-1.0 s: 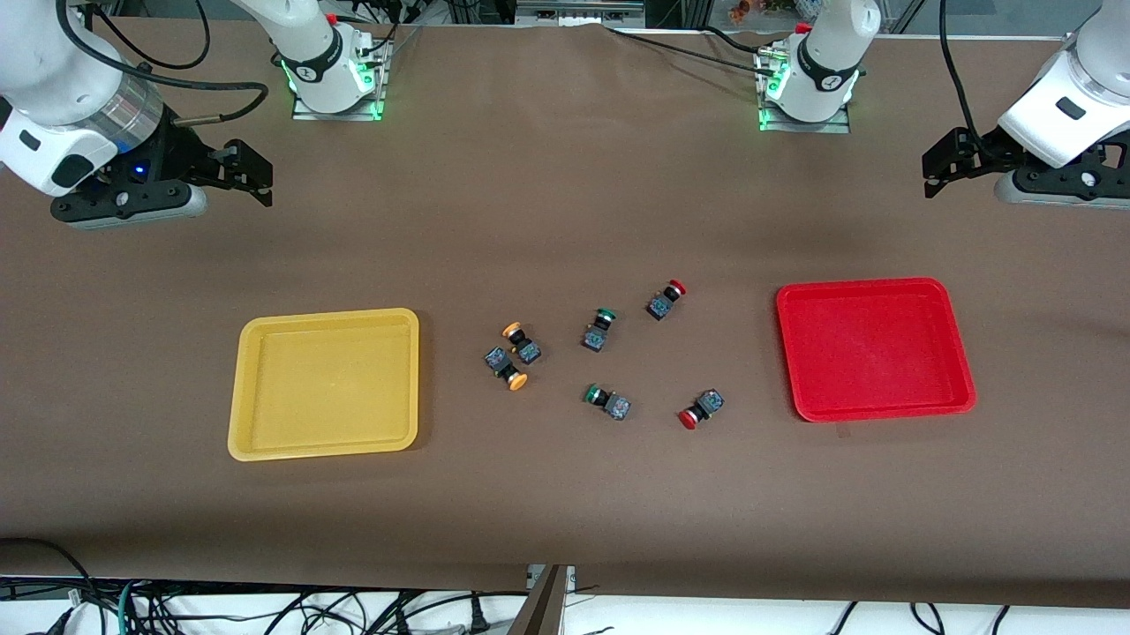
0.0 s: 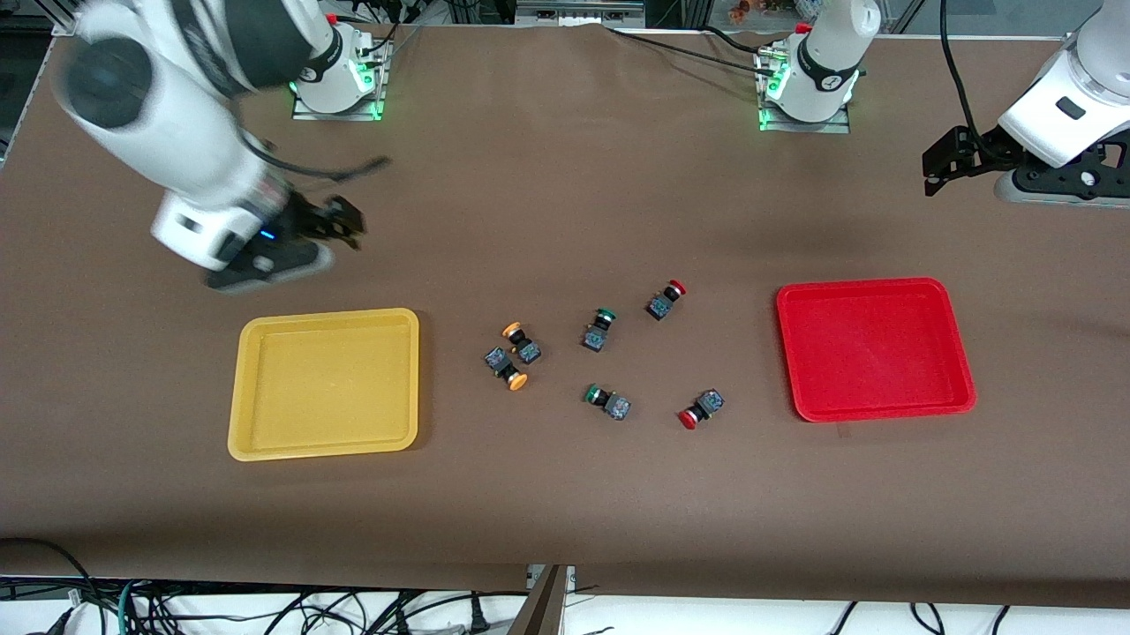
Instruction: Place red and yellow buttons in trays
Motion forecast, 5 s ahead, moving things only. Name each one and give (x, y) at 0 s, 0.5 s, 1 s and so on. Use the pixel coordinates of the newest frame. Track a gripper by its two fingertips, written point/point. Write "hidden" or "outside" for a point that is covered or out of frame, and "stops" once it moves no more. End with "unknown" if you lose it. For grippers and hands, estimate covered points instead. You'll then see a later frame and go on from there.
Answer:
yellow push button: (505, 369) (505, 369) hidden hidden hidden hidden hidden (348, 418) hidden (348, 418) (348, 418)
red push button: (701, 409) (701, 409) (701, 409) (701, 409) (701, 409) (717, 412) hidden (842, 351) stops
robot's left gripper: (928, 190)/(1004, 194) (871, 201)/(937, 212) (768, 340)/(818, 361) (710, 378)/(750, 409) (689, 381)/(724, 412) (710, 397)/(725, 411) (837, 346)/(856, 361) (848, 337)/(865, 349) (815, 320)/(854, 348) (688, 301)/(726, 330) (640, 283)/(674, 310)
robot's right gripper: (285, 261)/(348, 245) (439, 353)/(488, 333) (484, 399)/(529, 379) (495, 400)/(536, 381) (496, 394)/(531, 379) (504, 389)/(520, 382) (436, 397)/(452, 389) (328, 422)/(354, 408) (343, 407)/(388, 384) (487, 352)/(531, 329) (513, 347)/(553, 325)

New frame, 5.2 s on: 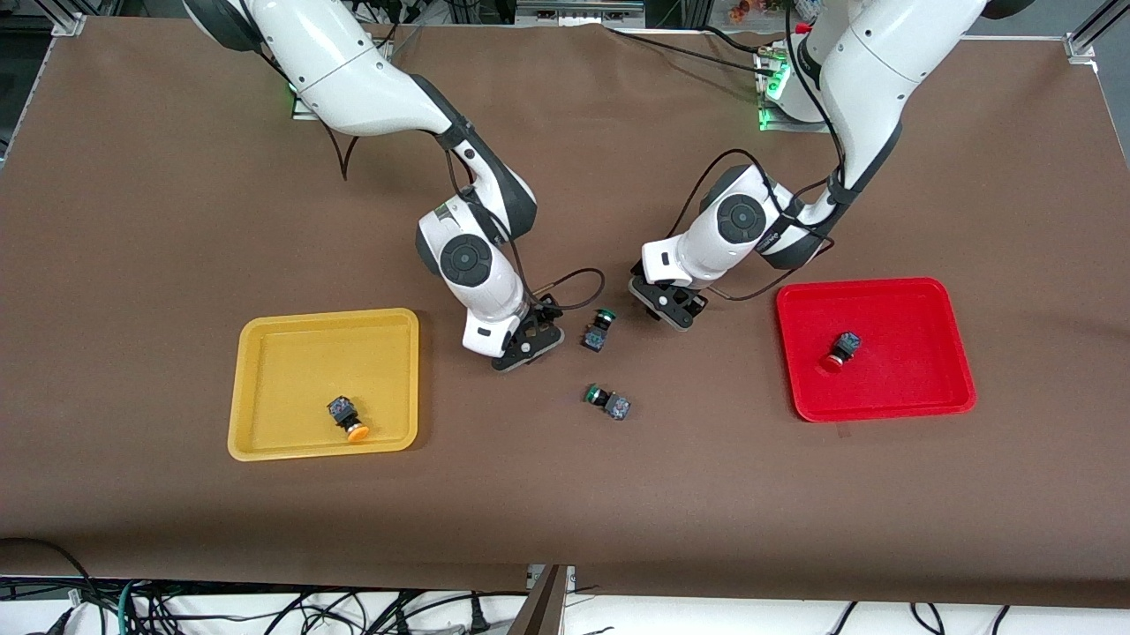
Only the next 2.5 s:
robot's left gripper: (641, 285)/(673, 311) (663, 301)/(679, 313) (811, 302)/(830, 315) (917, 340)/(934, 355) (898, 339)/(927, 367) (906, 311)/(952, 350)
robot's right gripper: (513, 347)/(552, 327) (512, 350)/(526, 343) (407, 381)/(423, 372) (351, 381)/(384, 367) (294, 337)/(352, 322) (225, 236)/(291, 229)

